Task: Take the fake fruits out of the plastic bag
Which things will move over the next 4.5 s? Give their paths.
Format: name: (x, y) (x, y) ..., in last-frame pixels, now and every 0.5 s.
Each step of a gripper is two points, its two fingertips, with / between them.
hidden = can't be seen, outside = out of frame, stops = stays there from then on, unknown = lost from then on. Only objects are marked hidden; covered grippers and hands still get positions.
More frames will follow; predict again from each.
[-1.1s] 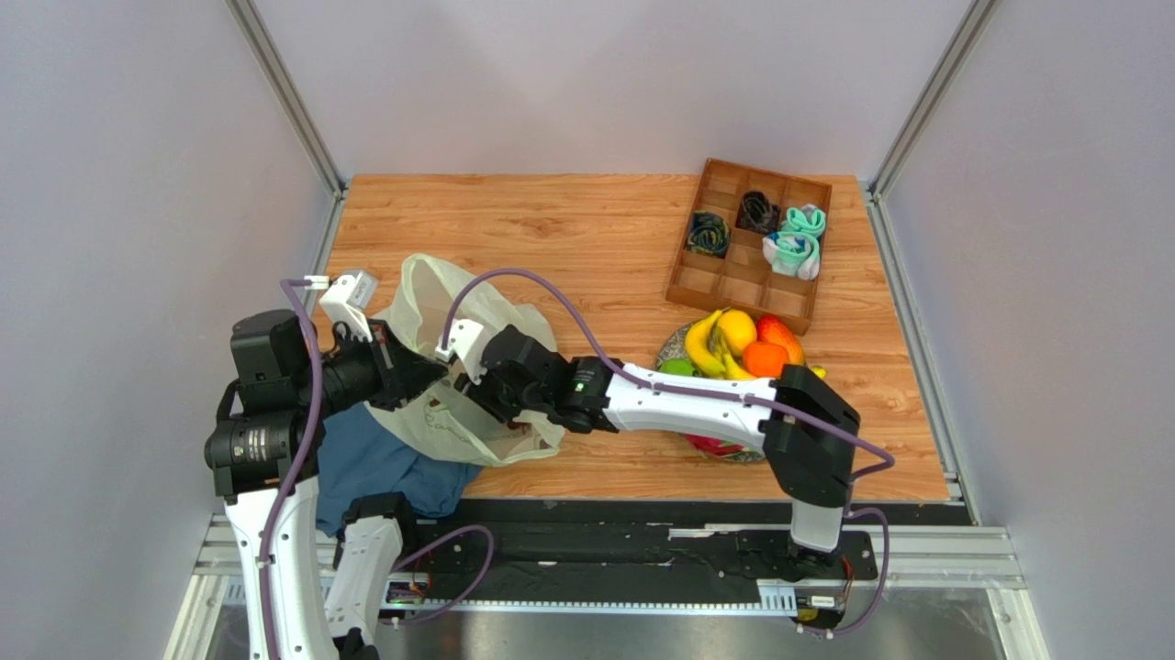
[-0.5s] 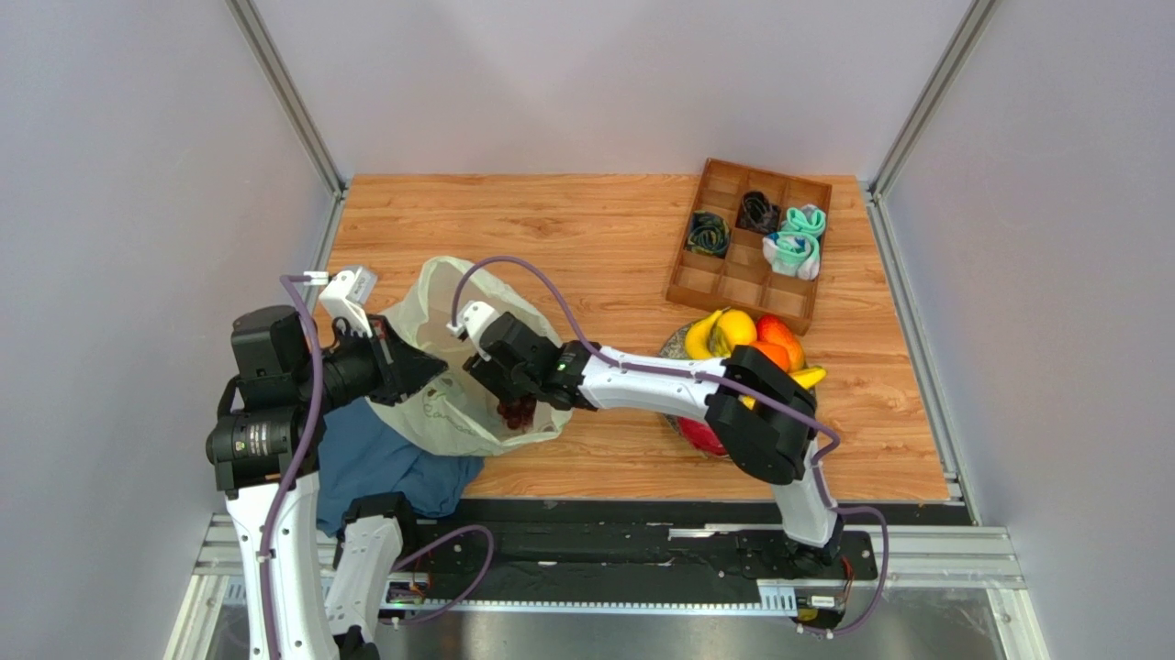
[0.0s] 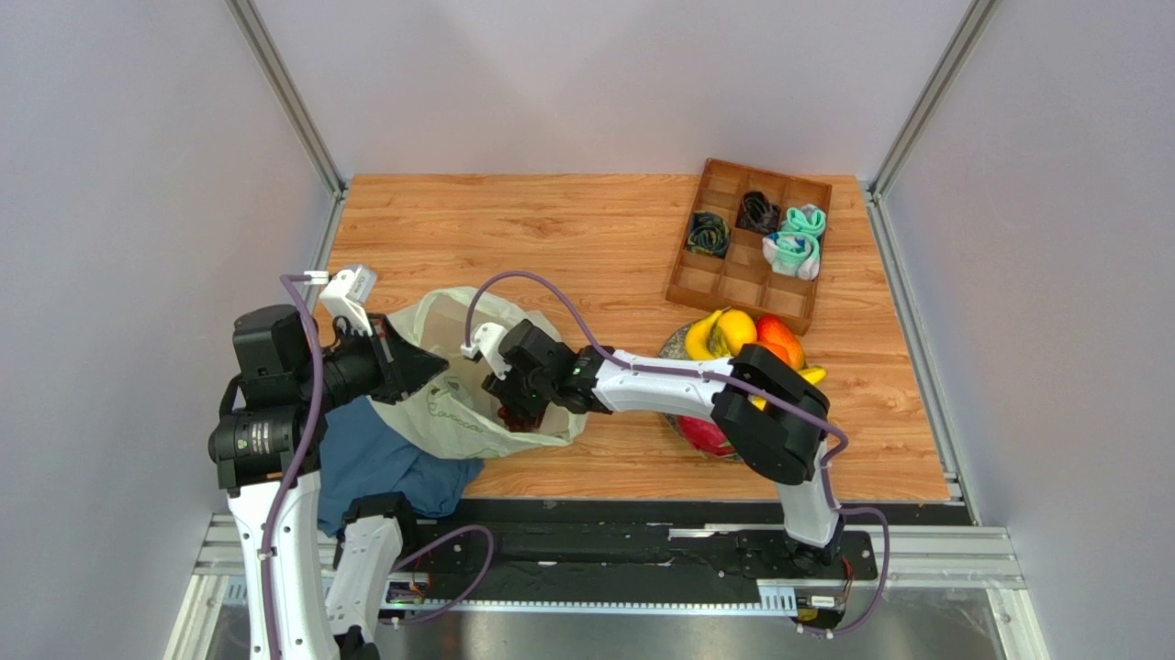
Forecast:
pale green plastic bag: (477, 374) (536, 347) (590, 313) (530, 312) (463, 286) (482, 291) (491, 291) stops
bunch of dark red grapes: (520, 409) (516, 373) (504, 350) (499, 265) (667, 245) (742, 351) (762, 386) (752, 381) (744, 380) (742, 381)
robot's left gripper: (447, 359)/(447, 359) (448, 361)/(448, 361) (453, 335)/(453, 335) (442, 263)/(442, 263) (424, 232)/(424, 232) (428, 262)/(428, 262) (432, 271)/(432, 271) (432, 273)/(432, 273) (432, 277)/(432, 277) (414, 284)/(447, 278)
robot's right gripper: (512, 406)/(523, 387) (517, 357)/(517, 357) (506, 328)/(506, 327) (471, 232)/(471, 232) (667, 223)/(668, 223) (746, 332)/(747, 331) (767, 361)/(768, 361) (745, 348)/(745, 348) (718, 301)/(761, 279) (712, 277)/(757, 249)

